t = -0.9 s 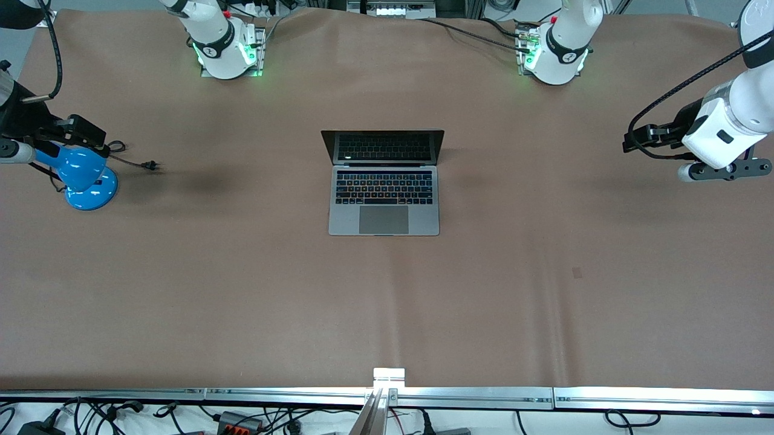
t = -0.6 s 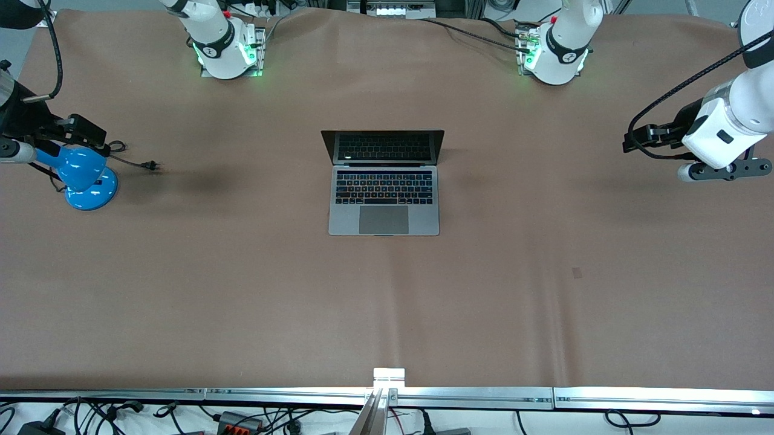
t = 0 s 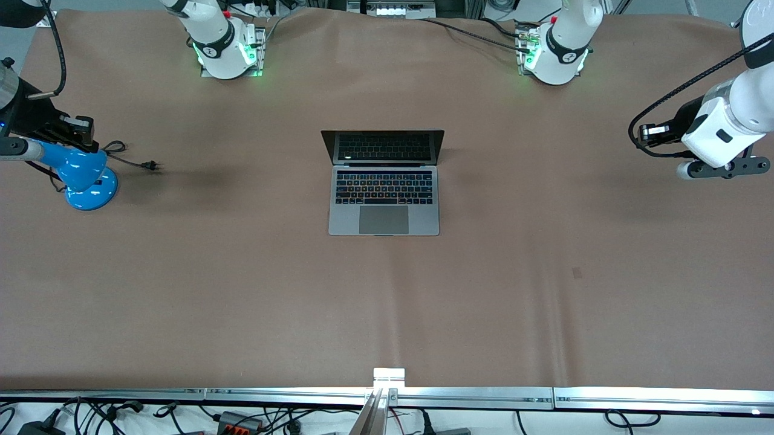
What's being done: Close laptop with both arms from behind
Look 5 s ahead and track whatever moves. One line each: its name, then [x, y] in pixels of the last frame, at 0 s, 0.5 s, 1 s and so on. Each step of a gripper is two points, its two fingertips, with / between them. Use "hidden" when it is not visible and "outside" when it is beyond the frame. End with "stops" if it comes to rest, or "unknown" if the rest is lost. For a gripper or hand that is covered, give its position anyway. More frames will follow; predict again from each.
silver laptop: [383, 182] [383, 182] [383, 182] [383, 183] [383, 184] [383, 187] [383, 196] stops
robot's left gripper: [637, 144]/[648, 143] [630, 137]/[631, 137] [520, 123]/[521, 123] [457, 106]/[457, 106] [433, 109]/[433, 109] [425, 119]/[426, 119] [426, 150]/[426, 150] [428, 176]/[428, 176] [425, 189]/[425, 189] [424, 195]/[424, 195] [433, 199]/[433, 199]
robot's right gripper: [90, 149]/[96, 149] [130, 137]/[131, 137] [231, 128]/[232, 128] [305, 104]/[306, 104] [326, 111]/[326, 111] [337, 136]/[338, 136] [343, 164]/[343, 164] [337, 190]/[337, 190] [339, 208]/[339, 208] [340, 212]/[341, 212] [327, 219]/[328, 219]

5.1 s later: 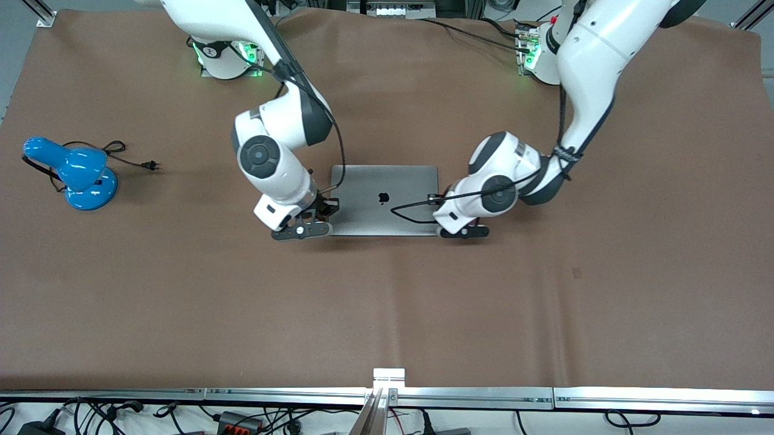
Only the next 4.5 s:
robot's left gripper: [438, 200]/[439, 200] [536, 190]/[539, 190] [648, 163]/[674, 166] [642, 148]/[689, 149] [646, 146]/[695, 146] stops
robot's right gripper: [323, 219]/[323, 219] [273, 209]/[273, 209] [209, 186]/[212, 186] [156, 193]/[190, 197] [68, 212]/[113, 216] [52, 210]/[98, 213] [57, 189]/[103, 192] [61, 163]/[106, 165] stops

